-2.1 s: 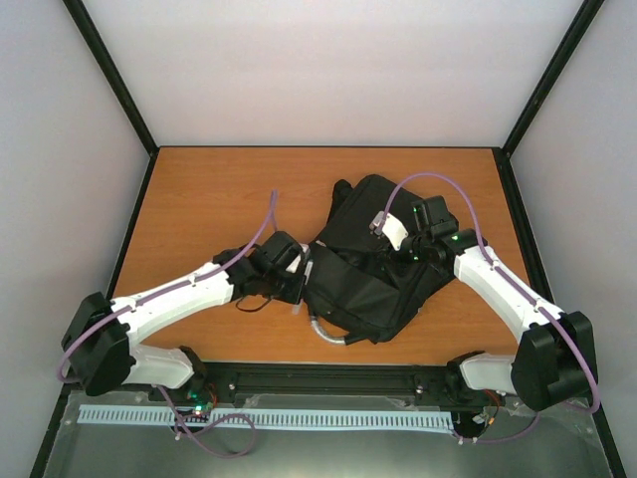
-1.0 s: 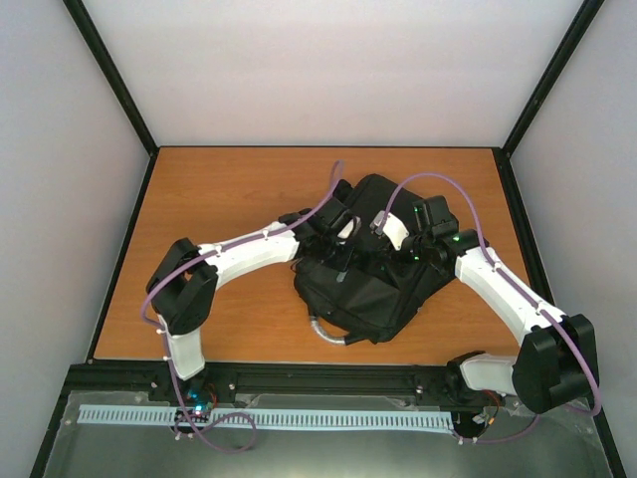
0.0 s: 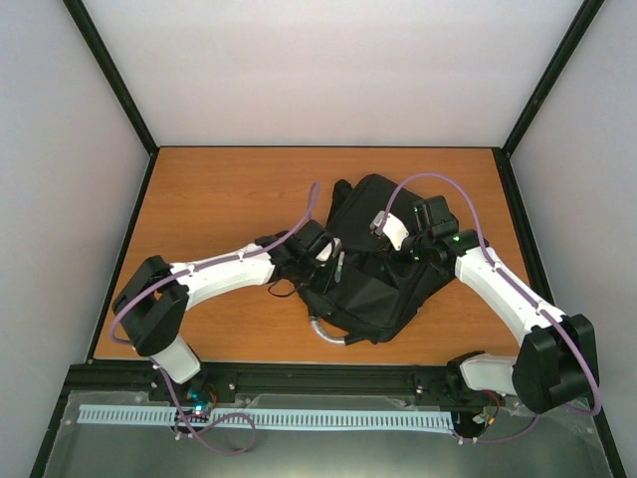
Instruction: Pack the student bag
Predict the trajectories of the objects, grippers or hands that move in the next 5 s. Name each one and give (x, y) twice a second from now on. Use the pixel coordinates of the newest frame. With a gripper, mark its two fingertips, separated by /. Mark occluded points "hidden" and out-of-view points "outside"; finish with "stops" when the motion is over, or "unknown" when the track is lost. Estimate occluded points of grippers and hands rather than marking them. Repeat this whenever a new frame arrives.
robot's left gripper: (329, 285)/(335, 287) (338, 274)/(339, 274) (345, 255)/(345, 256) (329, 255)/(343, 259) (296, 260)/(320, 263) (300, 260)/(316, 259) (309, 278)/(310, 277) (304, 296)/(323, 296) (279, 261)/(303, 255) (304, 260)/(318, 256) (318, 266)/(320, 266)
robot's right gripper: (375, 254)/(375, 254) (375, 254)/(375, 254) (375, 254)/(375, 254) (374, 255)/(375, 253) (372, 252)/(380, 239) (397, 246)/(409, 232) (392, 260)/(402, 246) (391, 235)/(403, 221) (364, 238)/(372, 224) (354, 265)/(358, 254) (357, 261)/(362, 250)

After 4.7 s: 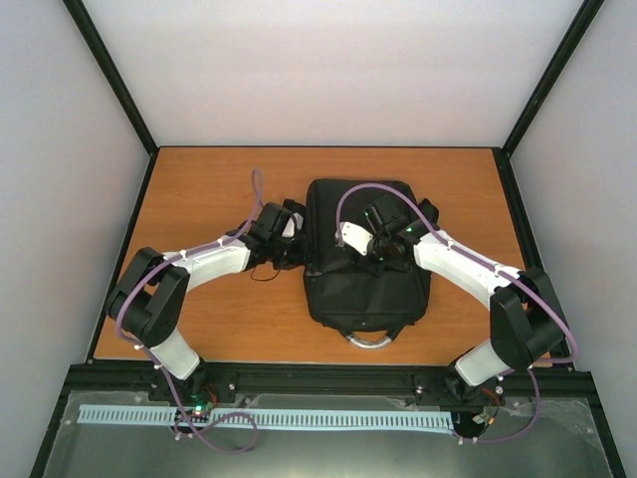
robot's left gripper: (312, 260)/(318, 258) (319, 271)/(321, 270) (318, 274)/(319, 274) (317, 272)/(319, 272) stops
robot's right gripper: (354, 264)/(359, 253) (356, 264)/(362, 250) (342, 292)/(345, 274) (324, 296)/(326, 276) (315, 294)/(318, 278) (320, 280)/(321, 275) (323, 278)/(323, 278) (359, 262)/(359, 262) (388, 253)/(388, 253) (404, 249)/(404, 249) (411, 250)/(411, 250)

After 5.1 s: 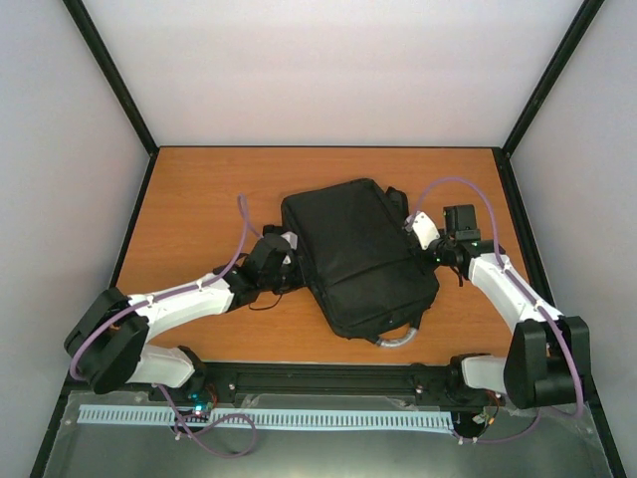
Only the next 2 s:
robot's left gripper: (313, 273)/(314, 273) (298, 261)/(311, 258) (269, 233)/(303, 229) (229, 206)/(270, 208) unknown
robot's right gripper: (411, 251)/(411, 251) (413, 244)/(423, 237) (414, 221)/(446, 202) (430, 199)/(470, 189) unknown

